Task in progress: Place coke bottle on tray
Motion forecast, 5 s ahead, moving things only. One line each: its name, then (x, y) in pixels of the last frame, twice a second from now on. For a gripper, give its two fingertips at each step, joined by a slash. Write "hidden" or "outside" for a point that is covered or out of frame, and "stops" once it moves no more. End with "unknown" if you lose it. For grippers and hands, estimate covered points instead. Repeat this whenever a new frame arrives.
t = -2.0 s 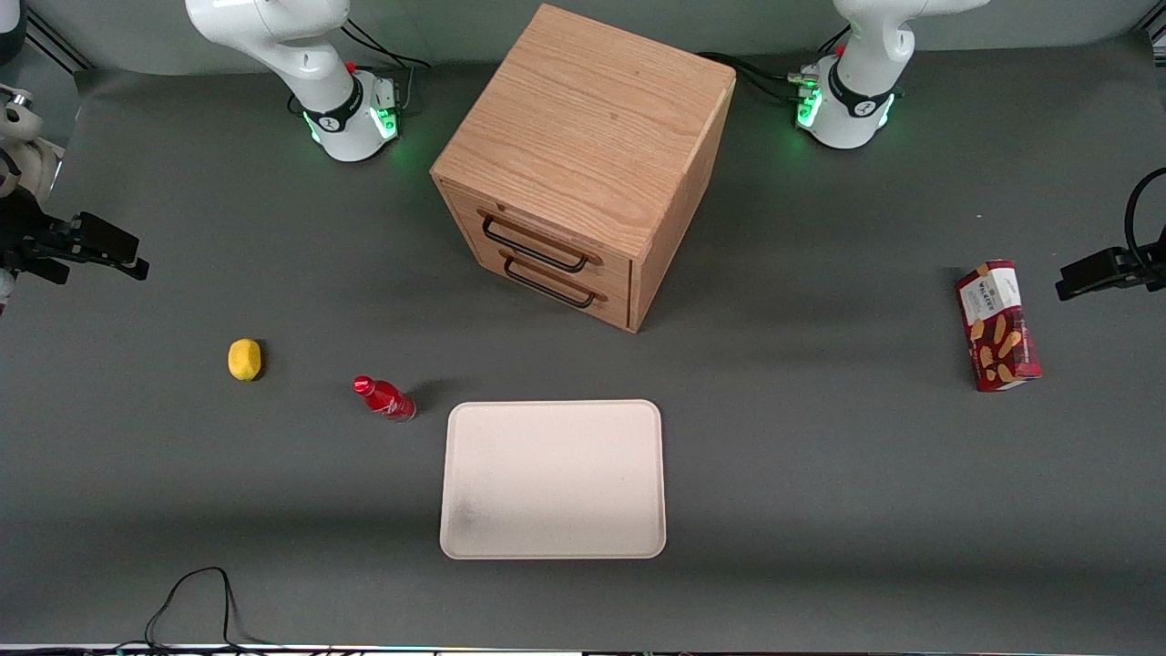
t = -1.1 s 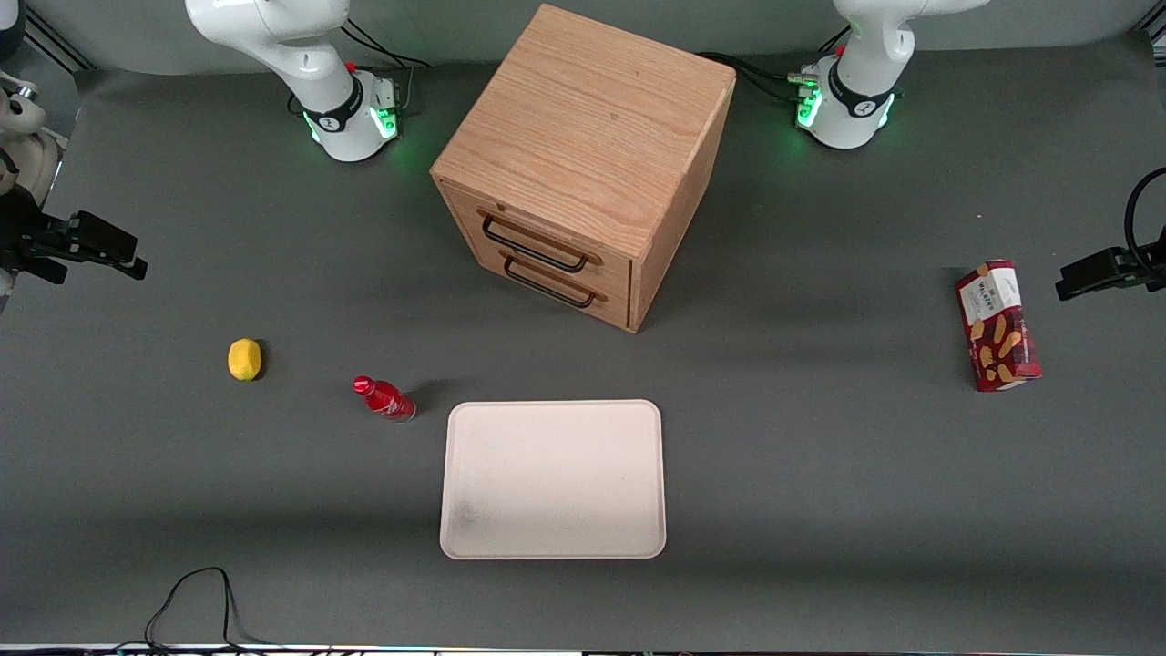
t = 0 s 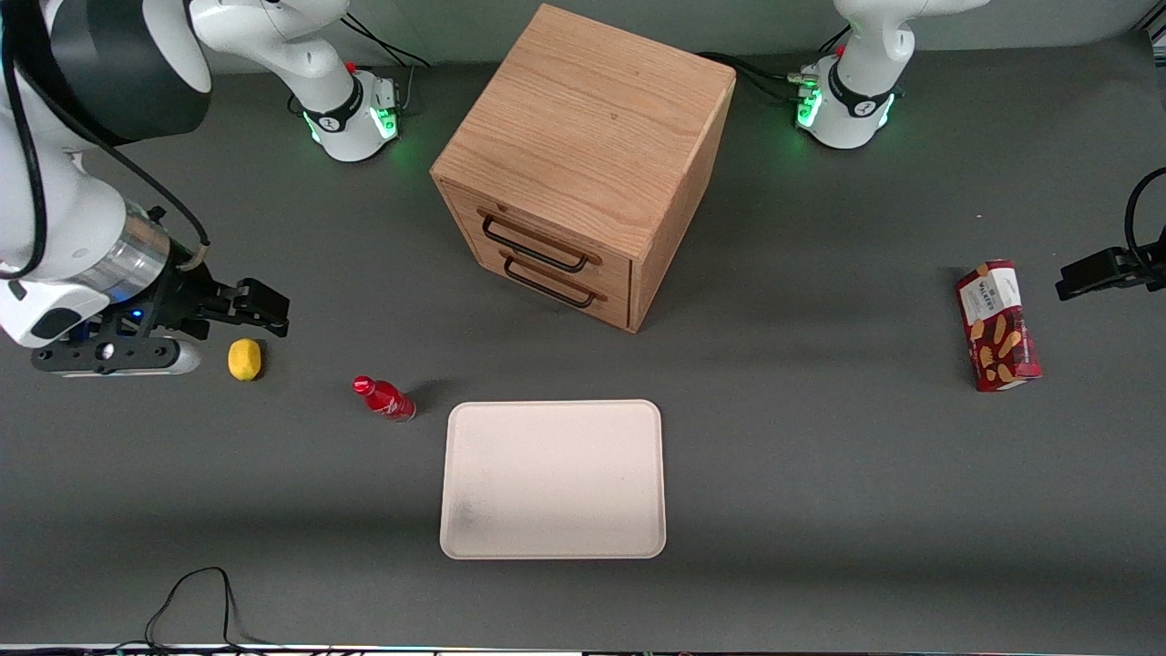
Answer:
red coke bottle: (388, 401) (388, 401) (388, 401) (388, 401) (388, 401) (388, 401) (390, 401) (375, 389) (343, 365) (311, 341) (335, 377)
gripper: (210, 332)/(283, 330) (224, 326)/(296, 323) (261, 359)/(326, 358) (316, 388)/(373, 385) (335, 391)/(389, 389) (345, 394)/(397, 392) (364, 396)/(384, 395) (361, 395)/(379, 393) (314, 368)/(336, 366) (263, 329)/(289, 326) (285, 371)/(311, 367)

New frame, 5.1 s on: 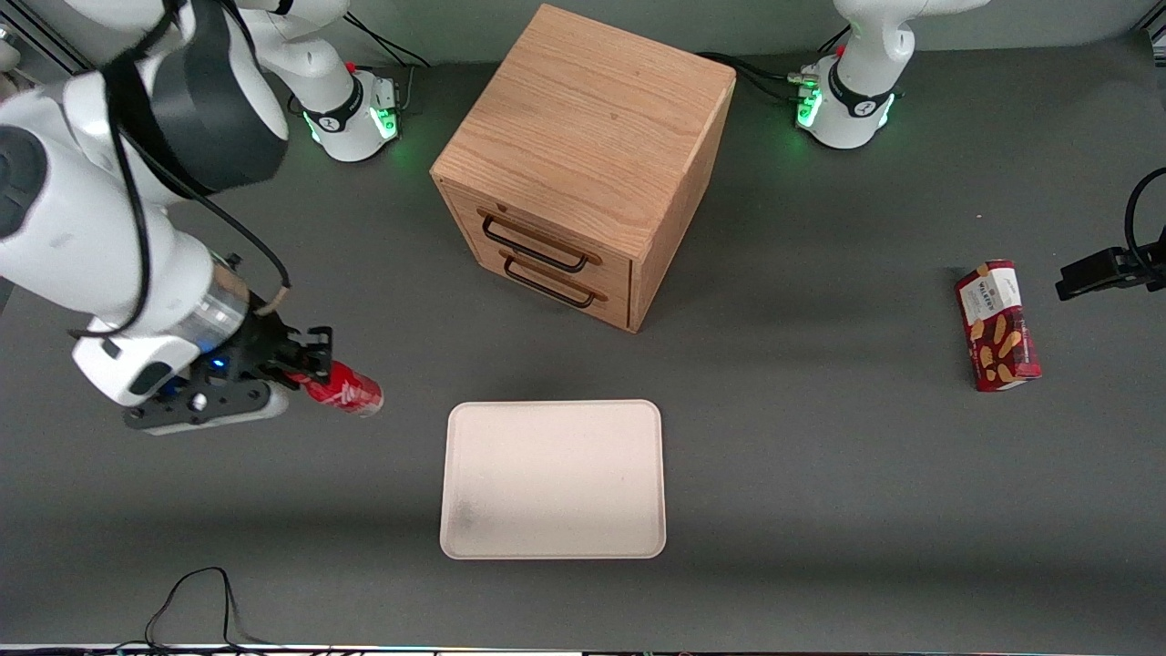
red coke bottle: (341, 386) (405, 407) (427, 441) (456, 472) (466, 484) stops
gripper: (301, 383)/(327, 379) (367, 401)/(392, 398) (392, 437)/(415, 434) (428, 473)/(449, 471) (441, 486)/(461, 484) (435, 487)/(467, 485) (403, 464)/(462, 467) (327, 371)/(396, 375) (210, 287)/(281, 291) (133, 274)/(203, 273) (76, 276)/(145, 274)

